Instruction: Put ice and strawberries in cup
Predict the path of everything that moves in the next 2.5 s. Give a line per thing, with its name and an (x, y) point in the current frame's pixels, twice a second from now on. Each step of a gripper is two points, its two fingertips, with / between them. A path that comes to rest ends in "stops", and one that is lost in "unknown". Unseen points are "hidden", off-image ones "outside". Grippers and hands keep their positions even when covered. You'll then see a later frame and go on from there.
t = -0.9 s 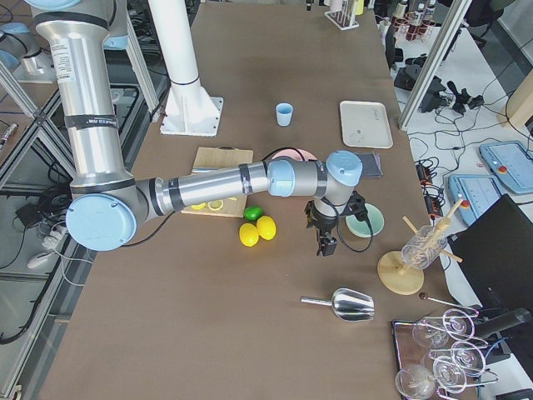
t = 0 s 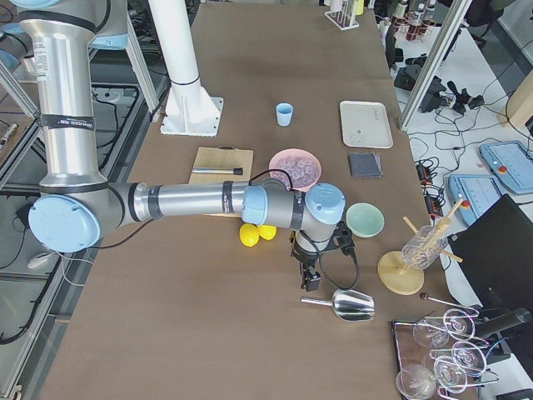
robot's right gripper: (294, 257)/(304, 286) (295, 257)/(304, 286) (292, 257)/(301, 285) (289, 258)/(298, 287) (283, 265)/(292, 294) (280, 270)/(288, 299)

